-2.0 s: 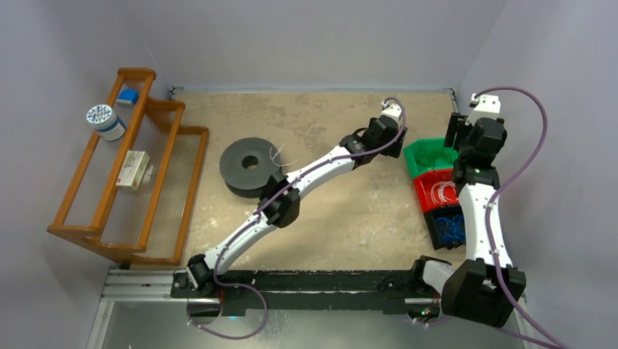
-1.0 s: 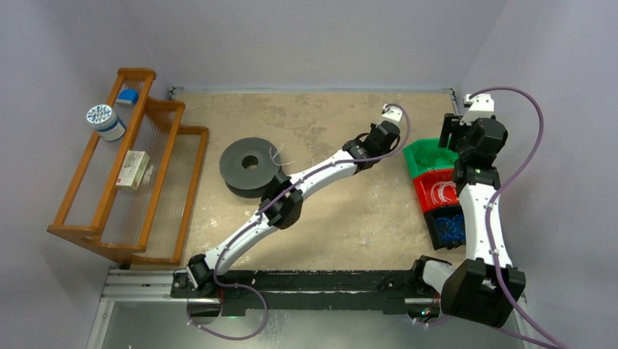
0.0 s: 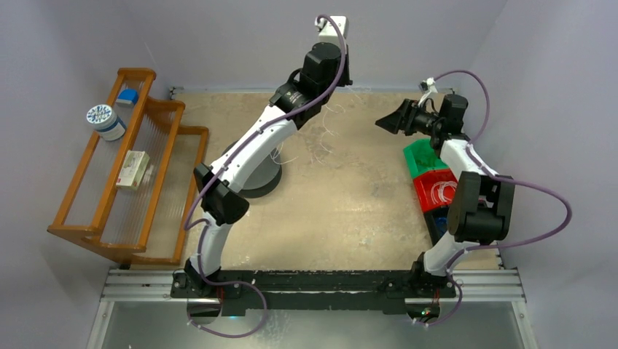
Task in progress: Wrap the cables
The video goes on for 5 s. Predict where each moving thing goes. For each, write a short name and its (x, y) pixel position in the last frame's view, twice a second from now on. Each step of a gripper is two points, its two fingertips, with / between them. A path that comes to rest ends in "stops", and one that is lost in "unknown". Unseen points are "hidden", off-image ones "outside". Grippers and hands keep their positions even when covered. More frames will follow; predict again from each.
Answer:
thin white cable: (322, 130) (328, 128) (330, 127) (333, 126) stops
robot's left gripper: (347, 63)/(348, 64) (357, 71)/(358, 71) (361, 73)/(361, 73) (363, 72)/(364, 72) (366, 73)/(367, 73) (370, 76)/(371, 76) (372, 75)/(372, 75) (371, 75)/(372, 75) (371, 77)/(371, 77) (364, 87)/(365, 87) (361, 88)/(362, 88)
robot's right gripper: (376, 122)/(387, 121) (368, 117)/(372, 120) (367, 121)/(367, 125) (371, 119)/(371, 123) (374, 117)/(372, 123) (374, 116)/(373, 122) (373, 117)/(372, 121) (367, 118)/(366, 121) (371, 115)/(371, 116) (381, 110)/(381, 110) (381, 106)/(381, 106)

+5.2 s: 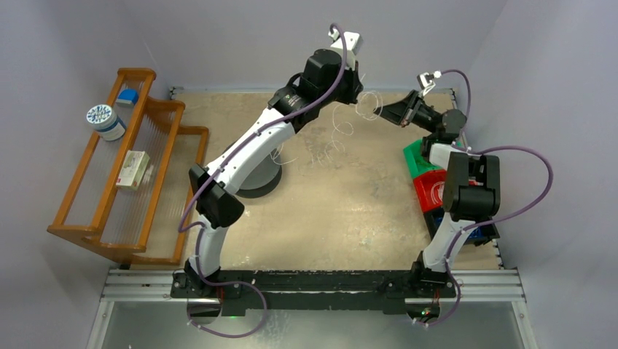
thin white cable: (334, 130) (334, 132) (334, 134) (337, 137) (345, 145) (344, 147) (342, 149) (339, 150) stops
robot's left gripper: (362, 87)/(362, 87) (362, 87)/(362, 87) (359, 99)/(360, 99) (354, 97)/(360, 98) (346, 93)/(360, 96) (361, 106)/(369, 108) (361, 107)/(361, 107) (357, 101)/(357, 101) (366, 117)/(367, 118) (367, 117)/(368, 118) (355, 114)/(359, 116)
robot's right gripper: (373, 109)/(373, 109) (369, 115)/(368, 115) (375, 110)/(375, 110) (375, 110)/(375, 110) (375, 110)/(375, 110) (375, 110)/(375, 110) (384, 112)/(382, 114) (399, 88)/(412, 81) (374, 103)/(385, 92) (377, 109)/(379, 107) (378, 112)/(378, 112)

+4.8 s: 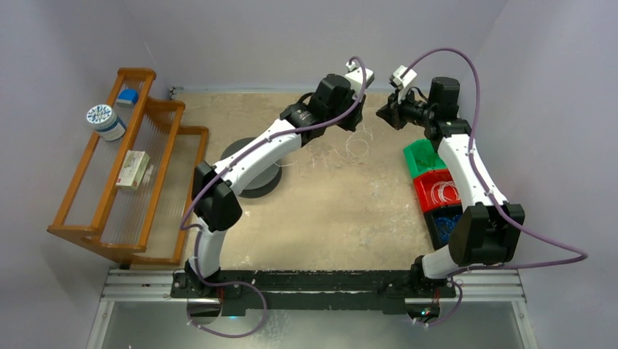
thin white cable: (336, 151) (339, 148) (351, 147) (347, 150) (345, 152) stops
robot's left gripper: (359, 117)/(362, 118) (334, 104)/(347, 109) (280, 113)/(295, 116) (265, 116)/(282, 121) (210, 141)/(228, 141) (203, 151)/(225, 151) (204, 152)/(227, 152) (207, 152)/(229, 153) (209, 161)/(232, 164) (205, 161)/(231, 161) (207, 156)/(235, 156)
robot's right gripper: (377, 112)/(378, 111) (385, 104)/(385, 104) (422, 83)/(424, 83) (420, 98)/(438, 97) (306, 138)/(313, 116) (275, 164)/(274, 144) (282, 156)/(281, 146) (278, 154)/(278, 154) (301, 122)/(301, 122) (315, 129)/(315, 129) (322, 127)/(322, 127)

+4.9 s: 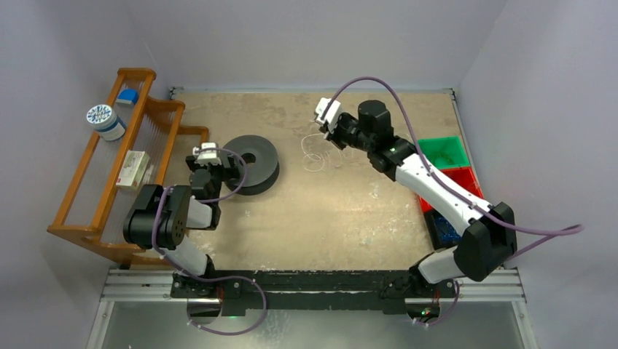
robot's left gripper: (207, 157)/(234, 156) (207, 156)/(234, 155) (207, 156)/(234, 155) (207, 156)/(234, 155) (207, 156)/(234, 155) (207, 156)/(234, 155) (206, 157)/(233, 156) (220, 147)/(243, 165) (226, 161)/(240, 186) (237, 171)/(245, 199) (232, 173)/(242, 198)
robot's right gripper: (321, 127)/(321, 127) (322, 129)/(322, 129) (318, 140)/(318, 140) (307, 150)/(307, 150) (300, 154)/(300, 154) (287, 167)/(287, 167) (291, 157)/(291, 157) (295, 158)/(295, 158) (303, 151)/(303, 151) stops

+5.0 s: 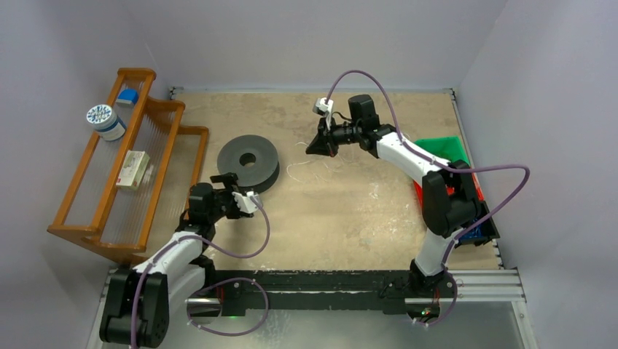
dark grey spool: (249, 165) (248, 164) (248, 157) (251, 157) (260, 160) (264, 162) stops
robot's left gripper: (232, 173)/(243, 198) (238, 172)/(246, 189) (242, 163)/(244, 167) (242, 160)/(244, 162) (251, 164)/(253, 166) (254, 166)/(255, 167) stops
robot's right gripper: (307, 151)/(307, 151) (306, 155)/(306, 155) (306, 156)/(306, 156) (302, 161)/(302, 161) (300, 161)/(300, 161) (300, 165)/(300, 165) (303, 159)/(303, 159) (304, 158)/(304, 158) (302, 165)/(302, 165) stops

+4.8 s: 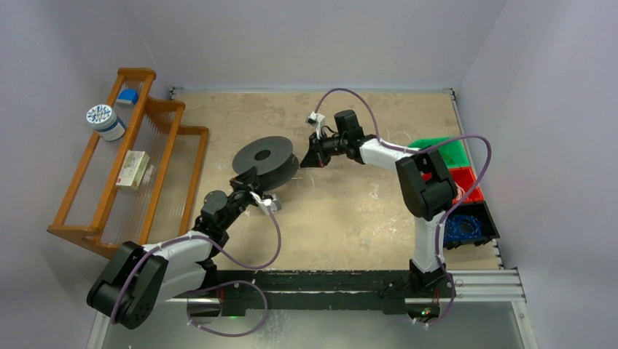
dark grey spool: (266, 163) (265, 163) (267, 162) (272, 160) (271, 160) (270, 161) (275, 158) (277, 154) (278, 149) (280, 144) (281, 144)
robot's left gripper: (257, 166)/(257, 167) (256, 166)/(256, 167) (259, 165)/(259, 165) (268, 158)/(268, 159) (269, 157)/(269, 158) (265, 148)/(266, 151) (249, 124)/(266, 143) (226, 111)/(251, 122) (251, 123)/(269, 134) (261, 135)/(280, 146) (264, 129)/(277, 133)
robot's right gripper: (301, 165)/(301, 165) (301, 166)/(305, 161) (304, 151)/(310, 139) (298, 152)/(300, 135) (294, 154)/(294, 143) (290, 145)/(290, 145) (296, 140)/(296, 140) (302, 134)/(302, 134) (302, 135)/(303, 135) (296, 143)/(296, 142) (297, 141)/(298, 141)

